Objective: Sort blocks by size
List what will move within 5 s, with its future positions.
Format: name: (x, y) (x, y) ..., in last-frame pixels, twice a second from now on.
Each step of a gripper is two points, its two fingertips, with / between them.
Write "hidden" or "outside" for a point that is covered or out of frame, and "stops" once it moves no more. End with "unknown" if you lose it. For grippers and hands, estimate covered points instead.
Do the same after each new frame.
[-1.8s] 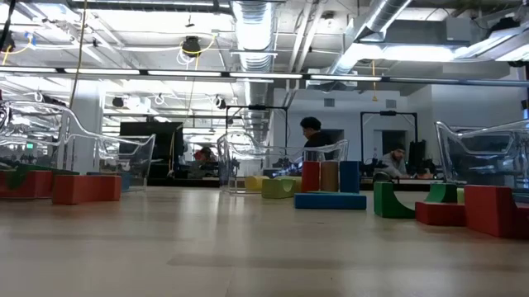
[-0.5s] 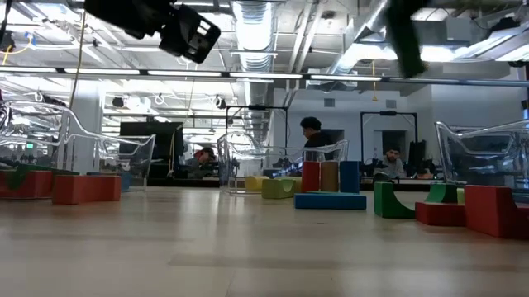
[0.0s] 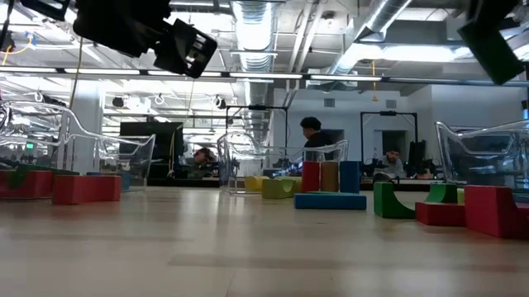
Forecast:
green rectangular block: (491, 53) (512, 58) (525, 96) (526, 115) hidden (519, 150) (517, 164) (515, 182) (514, 192) stops
robot's left gripper: (179, 70)/(141, 55) (189, 59)/(149, 47) (200, 43)/(162, 31) (202, 39)/(164, 28) (202, 39)/(163, 29) (202, 39)/(164, 28) (203, 38)/(165, 27) (209, 29)/(171, 17) (208, 29)/(171, 18) (208, 29)/(171, 18) (206, 36)/(170, 23)
robot's right gripper: (475, 39)/(467, 40) (501, 44)/(493, 45) outside/(526, 97) outside/(527, 124) (525, 139)/(517, 141) (525, 137)/(516, 139) (517, 134)/(508, 135) (474, 92)/(465, 99) (421, 45)/(410, 60) (394, 82)/(381, 92) (394, 108)/(375, 111)

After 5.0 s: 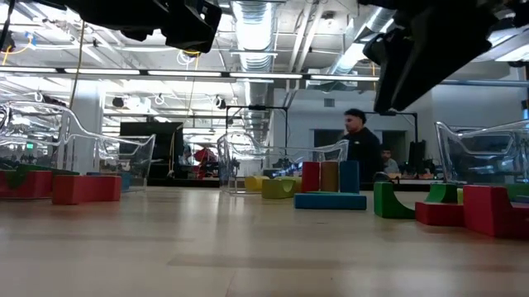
green arch block: (415, 200) (415, 200) (415, 200) (416, 199) (416, 197) (413, 199) (413, 199) (417, 196) (425, 193) stops
robot's left gripper: (206, 36)/(170, 23) (207, 36)/(170, 24) (208, 35)/(172, 23) (207, 36)/(171, 23) (206, 38)/(170, 25) (206, 39)/(170, 26) (201, 45)/(164, 34) (199, 48)/(161, 38) (199, 90)/(160, 84) (206, 92)/(167, 87) (209, 88)/(171, 83)
robot's right gripper: (394, 108)/(375, 111) (414, 114)/(389, 119) (419, 159)/(387, 157) (403, 191)/(373, 183) (406, 180)/(375, 173) (400, 178)/(385, 176) (391, 176)/(387, 176) (388, 186)/(388, 184) (389, 190)/(389, 186) (408, 164)/(398, 161) (440, 176)/(416, 170)

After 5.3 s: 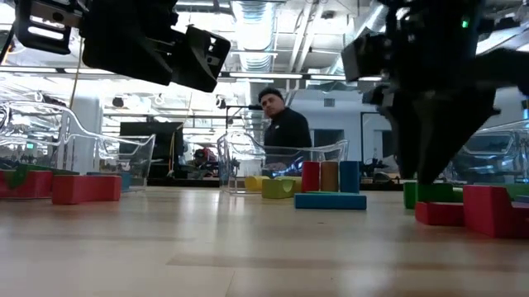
green arch block: (428, 196) (433, 190) (407, 154) (360, 98) (313, 42) hidden hidden hidden hidden hidden hidden
robot's left gripper: (209, 88)/(171, 82) (211, 86)/(173, 79) (211, 85)/(173, 79) (227, 81)/(195, 78) (232, 39)/(204, 38) (243, 10)/(213, 11) outside outside outside outside outside
robot's right gripper: (426, 184)/(405, 177) (436, 201)/(421, 194) (440, 202)/(430, 198) (393, 178)/(385, 176) (318, 73)/(310, 75) outside outside outside outside outside outside

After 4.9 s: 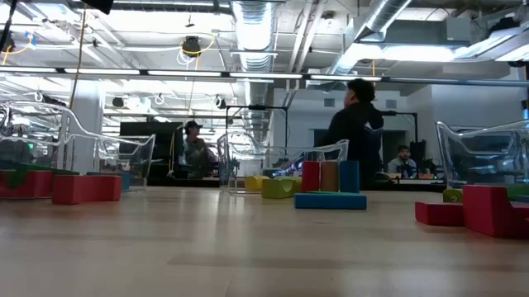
green arch block: hidden hidden hidden hidden (141, 75) (106, 102) (72, 129) (77, 149) (89, 180) stops
robot's left gripper: outside outside outside/(194, 3) (179, 36)/(164, 38) (128, 70)/(125, 71) (84, 99)/(80, 102) (67, 115)/(62, 118) (70, 117)/(63, 119) (76, 116)/(67, 119) (117, 94)/(110, 94) (169, 78)/(159, 76)
robot's right gripper: outside outside outside (354, 6)/(322, 30) (358, 35)/(331, 51) (360, 36)/(333, 52) (362, 36)/(334, 51) (362, 36)/(334, 52) (376, 37)/(345, 52) (411, 40)/(376, 54) (453, 36)/(412, 49)

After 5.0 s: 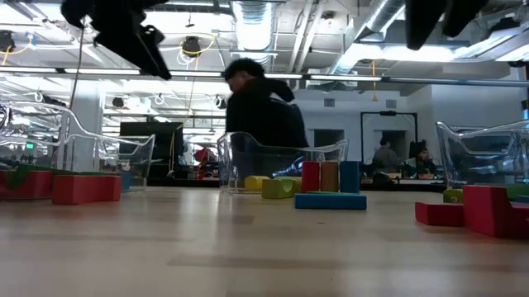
robot's left gripper: (169, 78)/(159, 76) (226, 80)/(211, 74) (284, 86)/(265, 78) (372, 100)/(368, 91) (480, 130)/(505, 121) (352, 150)/(354, 155) (264, 133)/(256, 138) (215, 146)/(198, 150) (212, 144)/(194, 149) (208, 143)/(188, 147) (207, 143)/(186, 147)
robot's right gripper: (453, 36)/(412, 49) (492, 23)/(444, 37) (523, 16)/(466, 32) outside/(490, 19) outside outside outside outside/(490, 64) outside/(519, 103) outside/(527, 141) outside

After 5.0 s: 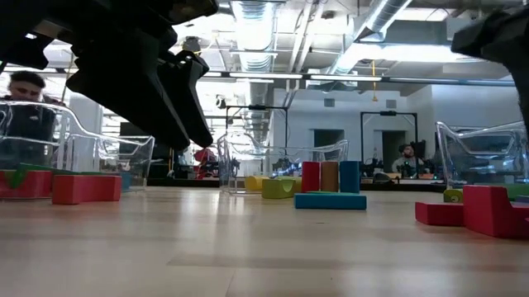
blue block: hidden hidden (522, 148) hidden hidden hidden hidden hidden hidden hidden (268, 80)
robot's left gripper: (207, 143)/(186, 147) (206, 143)/(185, 147) (251, 71)/(236, 67) outside outside outside outside outside outside (259, 29)/(250, 10) (267, 84)/(266, 77)
robot's right gripper: outside outside (490, 13)/(445, 35) outside outside outside outside outside outside outside outside

